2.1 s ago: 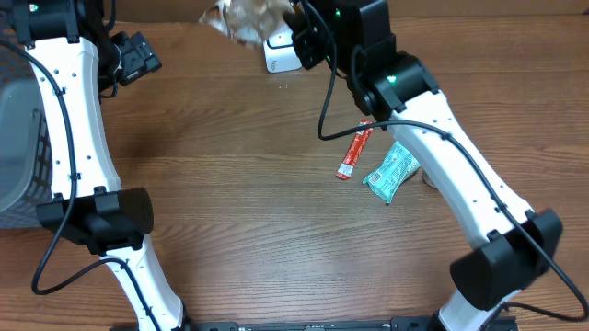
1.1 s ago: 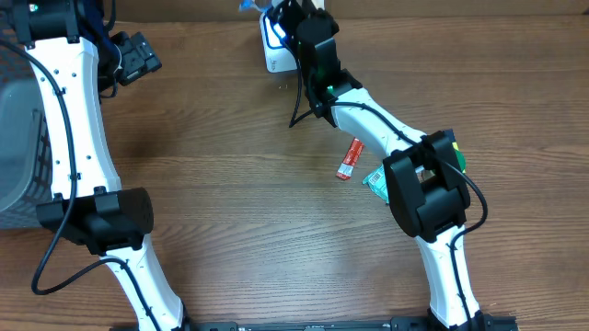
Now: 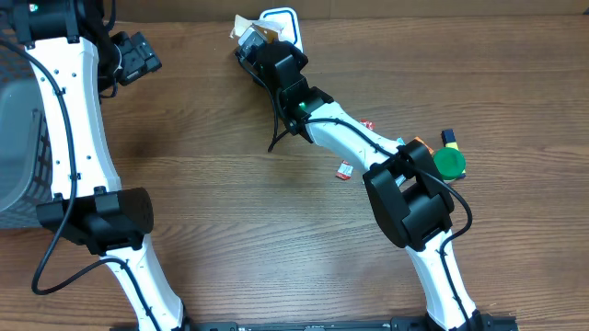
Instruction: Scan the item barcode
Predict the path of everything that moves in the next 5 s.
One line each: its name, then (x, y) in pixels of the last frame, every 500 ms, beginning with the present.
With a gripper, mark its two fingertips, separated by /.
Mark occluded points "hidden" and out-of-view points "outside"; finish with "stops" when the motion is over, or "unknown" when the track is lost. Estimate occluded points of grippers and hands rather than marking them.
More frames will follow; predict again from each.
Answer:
beige snack pouch with clear window: (258, 33) (265, 47) (302, 127) (321, 169) stops
robot's left gripper: (106, 98)/(151, 71) (106, 98)/(151, 71) (106, 98)/(151, 71) (106, 98)/(151, 71) (106, 98)/(151, 71) (106, 98)/(151, 71) (94, 91)/(142, 60) (54, 192)/(115, 153) (103, 252)/(155, 220) (104, 155)/(168, 162) (141, 176)/(198, 185)
robot's right gripper: (272, 49)/(277, 44) (288, 37)/(295, 32) (329, 136)/(360, 115) (326, 150)/(364, 125) stops

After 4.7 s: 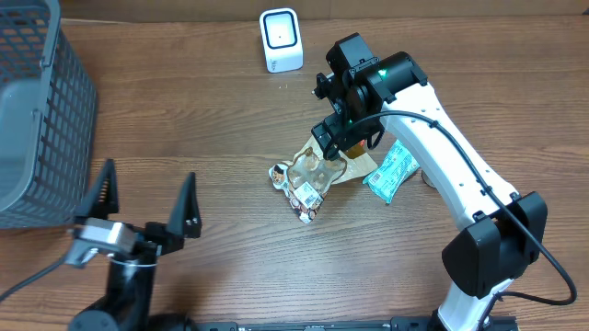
robot's left gripper: (122, 162)/(186, 173) (147, 180)/(201, 186) (155, 194)/(204, 194) stops
robot's right gripper: (325, 150)/(363, 126) (325, 150)/(363, 126) (325, 150)/(363, 126) (325, 150)/(363, 126) (325, 150)/(363, 126) (319, 151)/(357, 123) (386, 146)/(443, 109) (491, 267)/(566, 229) (541, 313)/outside (511, 234)/outside (421, 190)/(480, 169)

